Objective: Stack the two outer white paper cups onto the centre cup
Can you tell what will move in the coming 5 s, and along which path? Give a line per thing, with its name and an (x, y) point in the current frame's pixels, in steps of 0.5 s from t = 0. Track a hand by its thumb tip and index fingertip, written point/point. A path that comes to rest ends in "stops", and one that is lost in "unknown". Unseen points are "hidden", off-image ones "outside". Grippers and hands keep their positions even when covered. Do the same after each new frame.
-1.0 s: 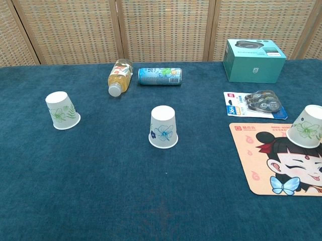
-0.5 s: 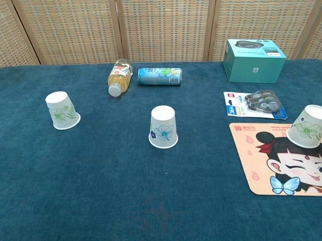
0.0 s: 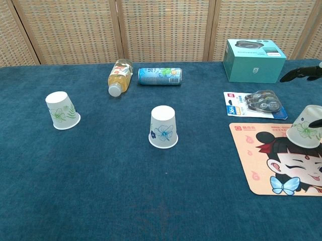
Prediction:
white paper cup with green flowers: (308, 127) (308, 127) (308, 128) (265, 95) (195, 89) (171, 92) (168, 95) (165, 103) (163, 123) stops
right robot hand: (309, 126)/(280, 81) (309, 131)/(285, 101) (305, 132)/(296, 114) (263, 102)/(252, 82) (189, 96)/(181, 77) (163, 99)/(156, 82) (160, 102)/(153, 85) (156, 106)/(147, 86) (158, 105)/(136, 71) (174, 97)/(146, 58) outside

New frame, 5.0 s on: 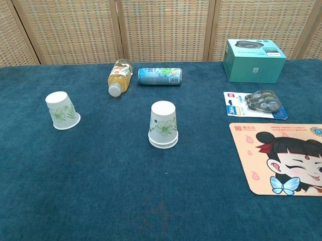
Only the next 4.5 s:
white paper cup with green flowers: (62, 110) (62, 110) (62, 110) (63, 109) (66, 104) (96, 83) (145, 81) (157, 94) (162, 114) (163, 120)
left robot hand: outside (0, 90)/(15, 53) (44, 109)/(62, 80) (56, 114)/(68, 94) (61, 108)/(70, 88) (91, 88)/(100, 65) (138, 86)/(151, 61) (149, 96)/(166, 68) (137, 101)/(164, 59) (75, 82)/(91, 25)

